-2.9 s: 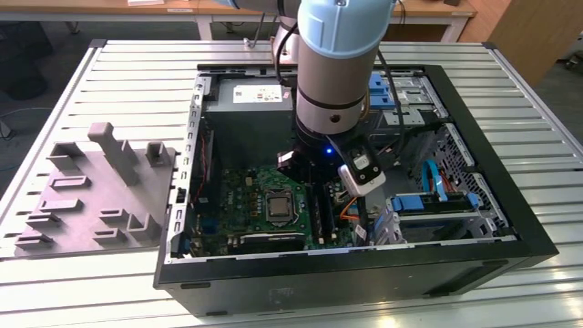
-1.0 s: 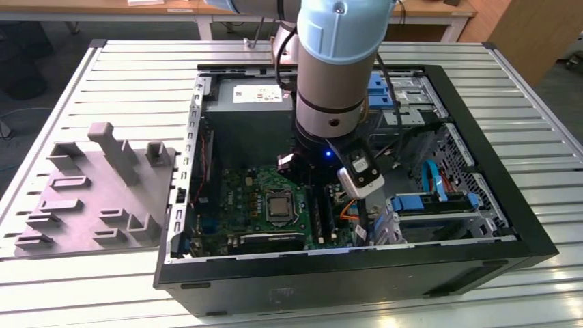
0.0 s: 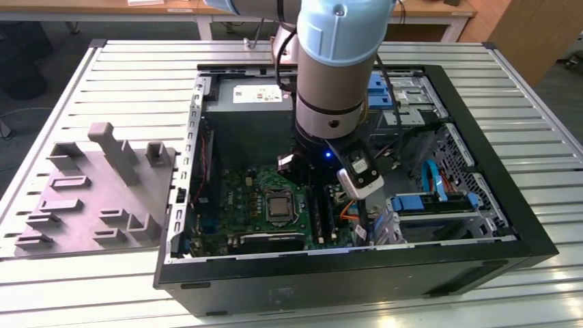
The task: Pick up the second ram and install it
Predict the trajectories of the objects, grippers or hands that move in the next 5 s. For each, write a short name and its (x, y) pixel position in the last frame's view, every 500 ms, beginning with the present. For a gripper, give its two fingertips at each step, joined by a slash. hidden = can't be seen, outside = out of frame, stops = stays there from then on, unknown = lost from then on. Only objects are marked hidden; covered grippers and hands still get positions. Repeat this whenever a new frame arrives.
gripper: (318, 198)/(317, 198) (318, 198)/(317, 198) (320, 198)/(315, 198) (321, 195)/(315, 195) (322, 190)/(316, 190) (322, 187)/(317, 187) stops

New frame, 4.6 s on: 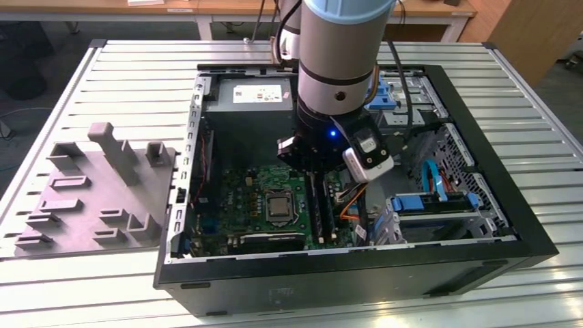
gripper: (320, 186)/(320, 186) (320, 185)/(320, 186) (319, 183)/(319, 183) (318, 177)/(318, 177) (317, 172)/(317, 172) stops

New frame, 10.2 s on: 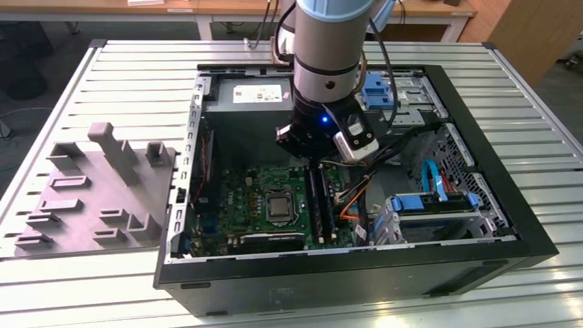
gripper: (315, 171)/(315, 171) (316, 175)/(316, 175) (317, 181)/(317, 181) (318, 186)/(317, 186) (319, 192)/(318, 192) (320, 197)/(319, 197) (321, 203)/(320, 203) (322, 209)/(321, 209) (323, 214)/(322, 214) stops

